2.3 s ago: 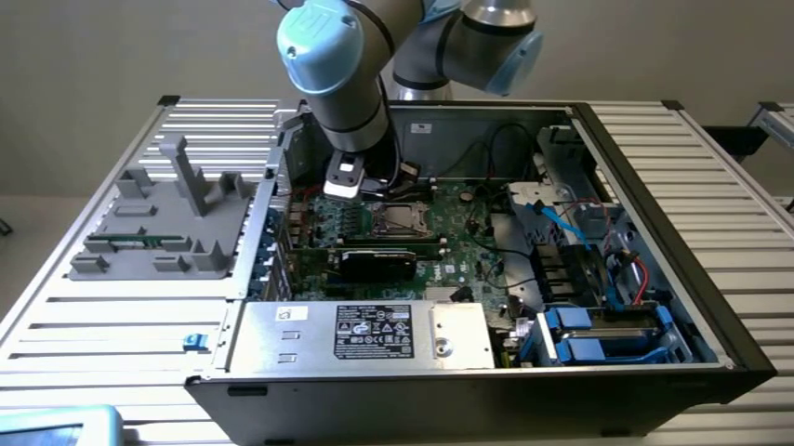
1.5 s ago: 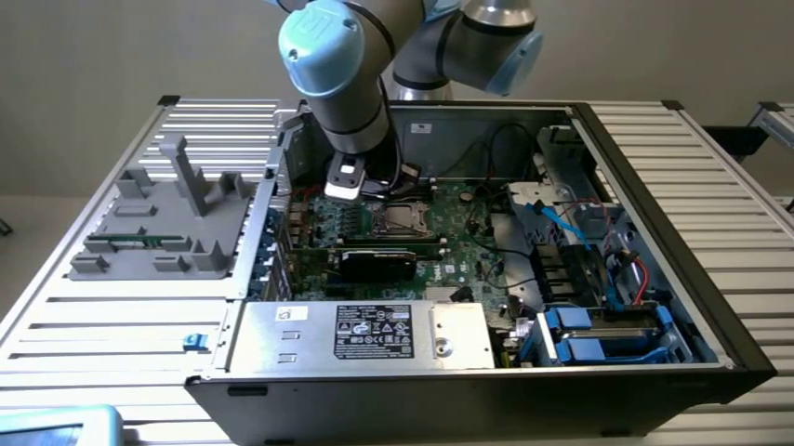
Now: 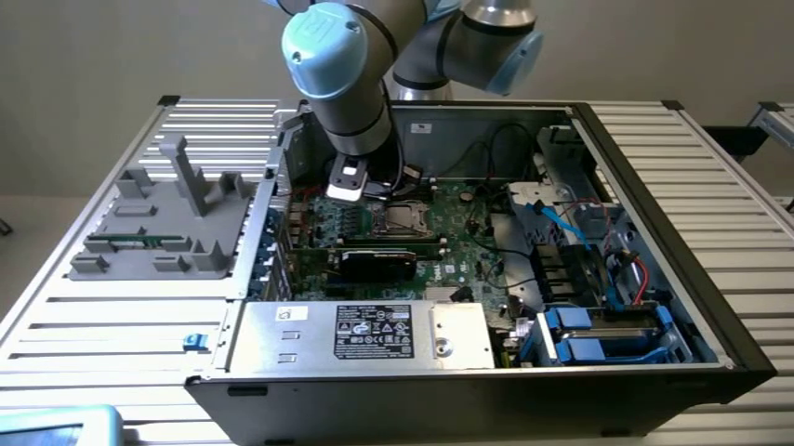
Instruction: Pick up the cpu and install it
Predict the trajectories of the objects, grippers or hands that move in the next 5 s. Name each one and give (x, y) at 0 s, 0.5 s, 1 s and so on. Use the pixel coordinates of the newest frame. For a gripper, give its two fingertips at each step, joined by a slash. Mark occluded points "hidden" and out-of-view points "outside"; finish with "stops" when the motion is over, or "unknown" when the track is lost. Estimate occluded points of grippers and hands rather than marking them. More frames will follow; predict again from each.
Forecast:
gripper: (389, 198)/(390, 198) (390, 199)/(390, 199) (390, 199)/(390, 199) (390, 199)/(391, 199) (392, 199)/(393, 199) (393, 199)/(394, 199) (395, 199)/(396, 199) (398, 199)/(398, 199) (401, 199)/(401, 199) (404, 199)/(405, 199) (407, 198)/(408, 199)

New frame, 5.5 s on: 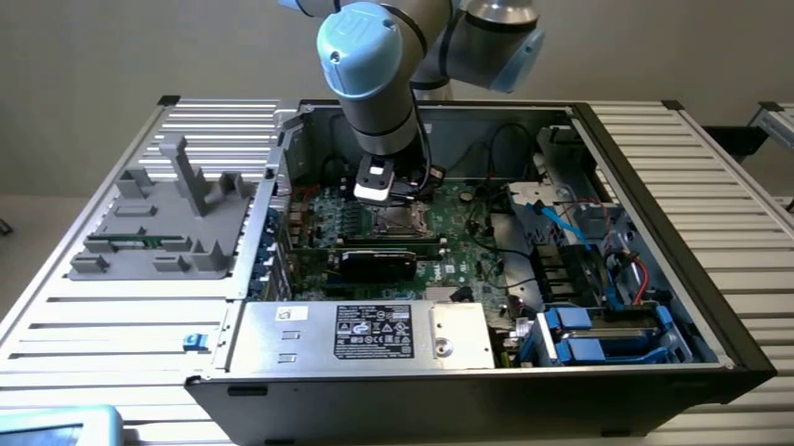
gripper: (408, 198)/(409, 199) (408, 198)/(409, 199) (409, 198)/(410, 199) (409, 198)/(410, 198) (409, 198)/(410, 198) (409, 198)/(410, 198) (409, 198)/(410, 198) (409, 191)/(410, 192) (410, 182)/(410, 182) stops

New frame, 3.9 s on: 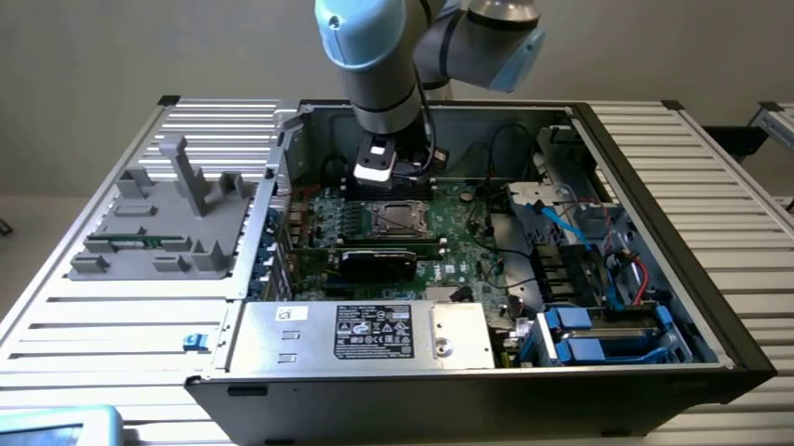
gripper: (410, 184)/(410, 184) (409, 178)/(410, 179) (405, 179)/(406, 179) (401, 181)/(401, 181) (399, 181)/(399, 181) (395, 184)/(396, 184) (390, 189)/(390, 189) stops

